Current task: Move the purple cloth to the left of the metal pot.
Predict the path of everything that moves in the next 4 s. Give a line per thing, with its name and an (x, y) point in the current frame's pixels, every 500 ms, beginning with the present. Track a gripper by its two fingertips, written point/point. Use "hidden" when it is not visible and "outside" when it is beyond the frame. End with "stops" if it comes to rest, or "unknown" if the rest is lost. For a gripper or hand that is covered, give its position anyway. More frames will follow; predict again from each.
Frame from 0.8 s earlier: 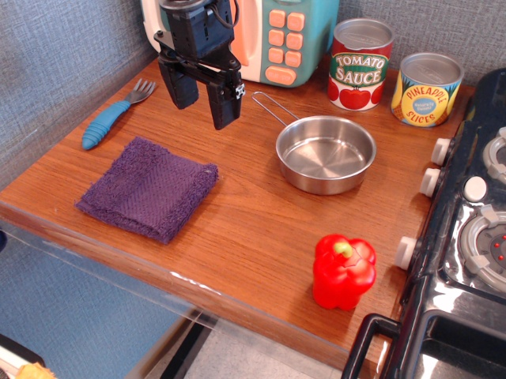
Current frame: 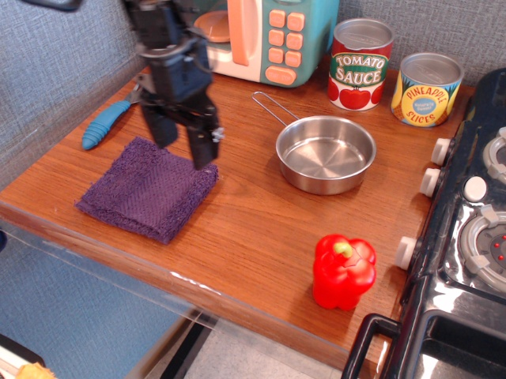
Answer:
purple cloth: (148, 189) (148, 189) (149, 186) (151, 180) (173, 141) (194, 116) (208, 114) (211, 118) (211, 118)
black robot gripper: (164, 144)/(203, 166) (138, 165)/(178, 189) (124, 175)/(164, 200) (127, 169)/(167, 193) (149, 134)/(188, 153) (170, 111)/(209, 128) (185, 107)/(223, 124) (185, 71)/(227, 87) (162, 112)/(205, 132)

